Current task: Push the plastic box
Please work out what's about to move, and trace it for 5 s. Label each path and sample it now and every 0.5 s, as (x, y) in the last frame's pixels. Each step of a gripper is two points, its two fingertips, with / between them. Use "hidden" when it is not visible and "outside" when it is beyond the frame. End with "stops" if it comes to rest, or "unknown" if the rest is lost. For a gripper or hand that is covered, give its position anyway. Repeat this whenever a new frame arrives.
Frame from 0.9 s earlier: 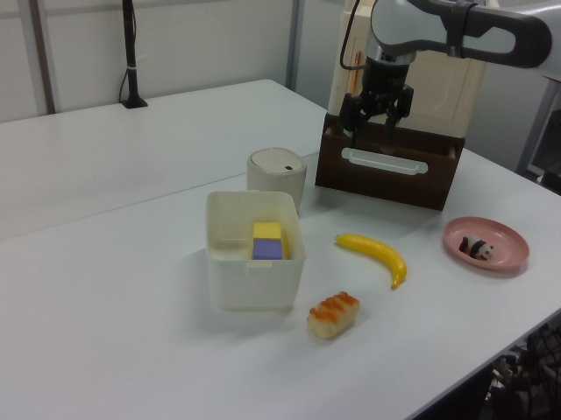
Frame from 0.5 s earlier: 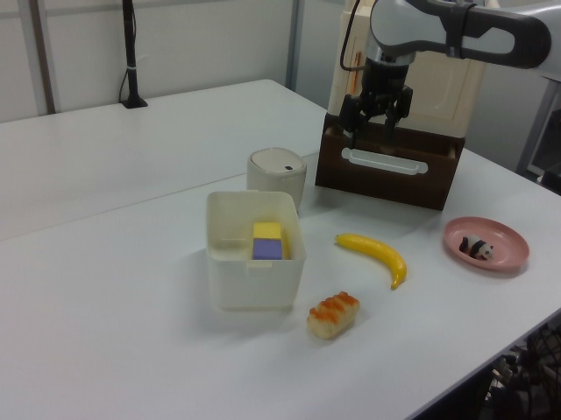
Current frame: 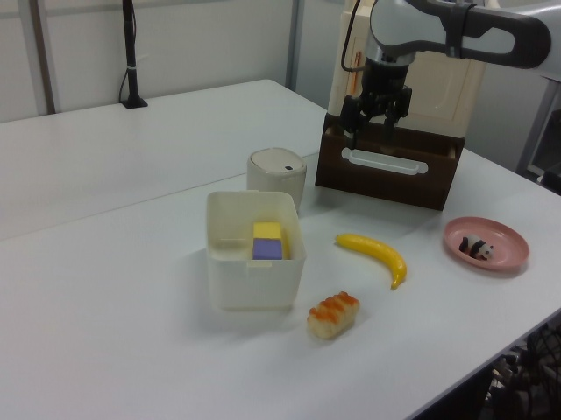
translucent plastic box: (255, 250) (255, 250) (255, 250) (255, 250) (255, 250) (255, 250) (255, 250) (251, 250) (231, 248) (214, 246) (196, 244)
yellow cube: (267, 238) (267, 238) (267, 238) (267, 238) (267, 238) (267, 238) (267, 238) (265, 238) (250, 236) (235, 235) (224, 234)
purple cube: (267, 254) (267, 254) (267, 254) (267, 254) (267, 254) (267, 254) (267, 254) (264, 253) (247, 252) (232, 250) (217, 250)
gripper: (385, 139)/(352, 148) (375, 151)/(362, 169) (358, 175)/(360, 196) (340, 197)/(344, 220) (336, 207)/(343, 230) (323, 213)/(331, 236) (318, 216)/(325, 240) (304, 216)/(307, 242) (284, 217)/(284, 245) (267, 209)/(267, 237) (249, 202)/(249, 231)

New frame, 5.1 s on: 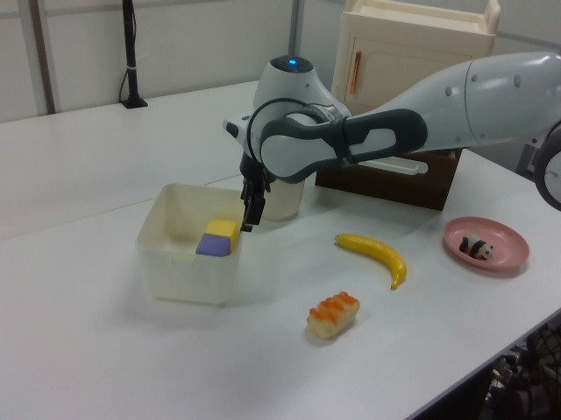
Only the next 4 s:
gripper: (246, 200)/(246, 230) (283, 159)/(282, 187) (376, 136)/(373, 160) (397, 140)/(366, 155) (405, 140)/(370, 147) (405, 139)/(370, 147) (393, 135)/(359, 142) (388, 132)/(354, 138) (388, 132)/(354, 138)

